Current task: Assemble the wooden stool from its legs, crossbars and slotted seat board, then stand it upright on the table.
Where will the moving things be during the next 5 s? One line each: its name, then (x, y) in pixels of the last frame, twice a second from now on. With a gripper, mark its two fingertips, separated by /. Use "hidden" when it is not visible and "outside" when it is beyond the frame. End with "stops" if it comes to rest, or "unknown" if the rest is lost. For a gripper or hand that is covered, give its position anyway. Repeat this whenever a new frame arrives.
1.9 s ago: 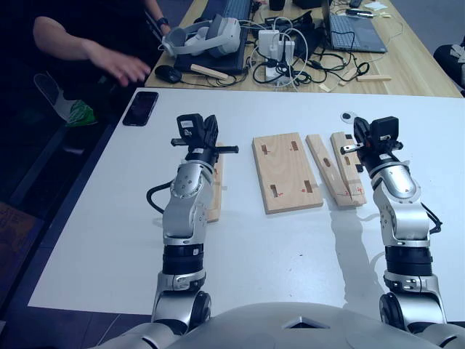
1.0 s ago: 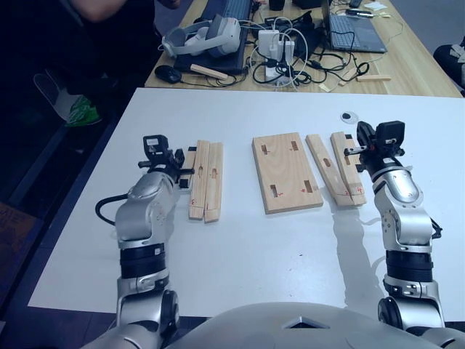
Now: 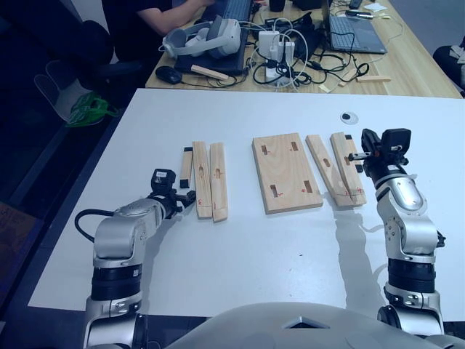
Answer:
wooden crossbar with black ends: (186, 167) (185, 167) (182, 167) (168, 109) (211, 60) (268, 59) (275, 74) (281, 77) (327, 80) (353, 130) (336, 142)
left gripper: (173, 191)/(194, 194) (169, 178)/(188, 180) (171, 179)/(182, 181) (159, 131)/(171, 132) (192, 89)/(208, 95) (240, 84)/(255, 96) (248, 91)/(261, 105) (255, 88)/(268, 104) (215, 59)/(244, 82) (196, 83)/(238, 90) (196, 98)/(238, 100)
right gripper: (363, 130)/(368, 129) (362, 127)/(366, 126) (366, 126)/(371, 125) (358, 100)/(366, 99) (318, 57)/(329, 56) (283, 29)/(296, 25) (288, 35)/(289, 25) (296, 45)/(295, 31) (345, 58)/(344, 45) (365, 115)/(362, 105) (341, 128)/(336, 120)

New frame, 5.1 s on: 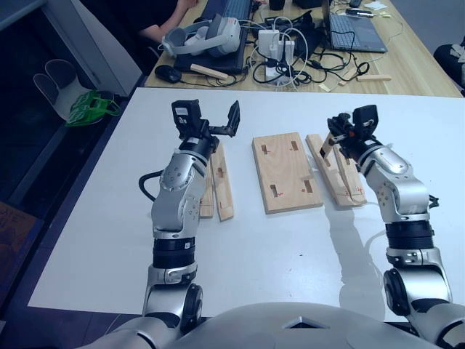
wooden crossbar with black ends: (331, 142) (329, 148) (330, 149) (329, 150) (319, 146) (319, 144) (320, 143) (320, 143) hidden hidden (349, 155)
wooden leg marked 2: (328, 170) (328, 170) (329, 171) (327, 170) (315, 166) (314, 165) (314, 165) (314, 165) (315, 165) (319, 164) (323, 162)
right gripper: (335, 128)/(329, 120) (327, 126)/(334, 122) (327, 127)/(335, 124) (326, 128)/(334, 125) (316, 127)/(324, 125) (320, 100)/(347, 101) (317, 93)/(349, 95) (308, 76)/(345, 77) (307, 106)/(342, 106) (311, 129)/(336, 130) (317, 135)/(331, 137)

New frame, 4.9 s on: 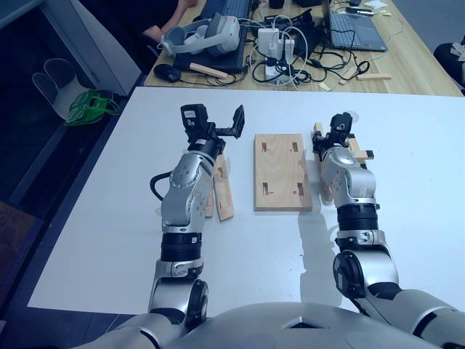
wooden crossbar with black ends: (349, 155) (348, 155) (347, 156) (350, 142) (333, 92) (318, 72) (312, 70) (307, 70) (298, 77) (276, 57) (270, 50)
wooden leg marked 2: (323, 162) (322, 160) (321, 158) (322, 144) (304, 115) (291, 104) (284, 102) (279, 102) (270, 104) (239, 77) (231, 67)
left gripper: (201, 105)/(242, 105) (202, 105)/(242, 105) (202, 105)/(243, 105) (201, 105)/(242, 105) (225, 57)/(251, 54) (248, 72)/(268, 57) (245, 79)/(263, 63) (236, 80)/(252, 66) (227, 82)/(241, 69) (197, 49)/(212, 36) (190, 38)/(205, 25)
right gripper: (317, 135)/(331, 137) (317, 135)/(330, 136) (317, 135)/(328, 136) (318, 123)/(328, 123) (287, 102)/(296, 95) (267, 97)/(276, 87) (260, 99)/(267, 87) (254, 102)/(261, 88) (249, 117)/(259, 97) (304, 170)/(308, 153) (299, 199)/(300, 189)

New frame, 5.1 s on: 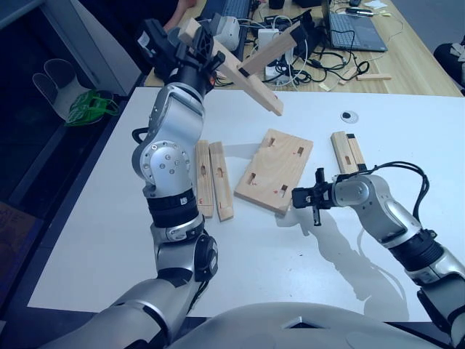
wooden crossbar with black ends: (270, 50) (264, 133) (265, 138) (266, 143) (267, 148) (262, 153) (290, 144) stops
wooden leg marked 2: (231, 68) (230, 119) (232, 122) (233, 125) (234, 129) (228, 136) (256, 131) stops
slotted wooden seat board: (275, 172) (275, 172) (275, 172) (275, 172) (275, 172) (270, 169) (292, 155) stops
left gripper: (190, 39)/(205, 25) (210, 81)/(229, 84) (213, 85)/(232, 88) (217, 88)/(236, 92) (220, 92)/(239, 96) (211, 105)/(231, 108) (241, 104)/(259, 104) (199, 49)/(234, 49) (174, 59)/(216, 61) (172, 166)/(207, 173) (186, 188)/(221, 196)
right gripper: (294, 203)/(294, 193) (318, 187)/(320, 184) (326, 178)/(328, 175) (334, 169)/(336, 166) (342, 160)/(344, 157) (342, 160)/(344, 157) (351, 129)/(355, 126) (358, 130)/(362, 124) (363, 131)/(367, 124) stops

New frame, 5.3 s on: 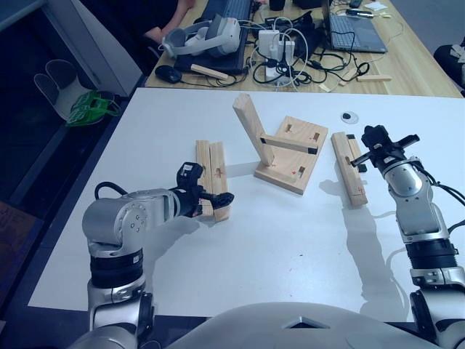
wooden leg marked 1: (219, 182) (221, 181) (222, 181) (227, 174) (233, 166) (207, 94) (173, 6) (283, 27) (302, 38) (316, 21) (350, 76)
left gripper: (196, 189)/(232, 196) (203, 188)/(240, 193) (206, 190)/(237, 203) (210, 188)/(234, 197) (214, 186)/(231, 191) (187, 107)/(211, 111) (153, 7)/(187, 13) (242, 51)/(266, 77) (250, 66)/(269, 93) (234, 22)/(267, 61) (194, 66)/(231, 84)
right gripper: (363, 135)/(368, 127) (360, 132)/(365, 124) (360, 131)/(365, 123) (363, 124)/(368, 119) (366, 118)/(371, 115) (352, 76)/(361, 72) (333, 26)/(348, 20) (321, 11)/(333, 6) (342, 0)/(345, 0) (365, 0)/(362, 0) (380, 58)/(374, 47)

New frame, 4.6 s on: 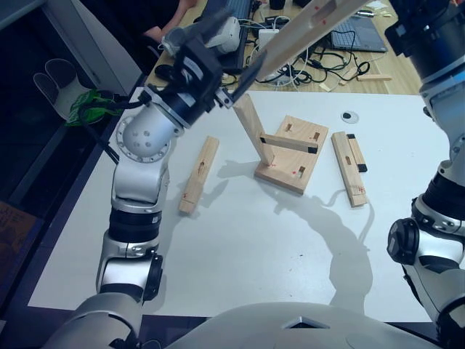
wooden crossbar with black ends: (288, 144) (288, 144) (295, 148) (315, 149) (322, 150) (327, 149) (338, 147) (342, 143) (341, 140) (341, 138) (344, 137)
wooden leg marked 1: (320, 16) (357, 91) (360, 136) (368, 137) (367, 135) (371, 134) (369, 135) (372, 134) (372, 131) (372, 129) (375, 127)
wooden leg marked 2: (254, 130) (254, 130) (261, 131) (281, 141) (288, 145) (292, 148) (304, 150) (309, 146) (307, 142) (308, 141) (312, 140)
slotted wooden seat board: (292, 155) (292, 155) (293, 155) (297, 155) (298, 156) (302, 157) (308, 158) (313, 155) (312, 152) stops
left gripper: (230, 10)/(266, 52) (185, 80)/(222, 92) (228, 114)/(256, 137) (246, 125)/(273, 148) (203, 105)/(238, 112) (187, 99)/(225, 100) (189, 99)/(227, 100) (192, 101)/(230, 102) stops
right gripper: (369, 0)/(365, 0) (383, 73)/(376, 59) (386, 120)/(379, 108) (391, 122)/(384, 110) (387, 117)/(380, 106) (389, 116)/(382, 105) (382, 119)/(374, 109) (378, 128)/(369, 120) (383, 118)/(372, 108) (387, 116)/(370, 107) (388, 122)/(364, 117)

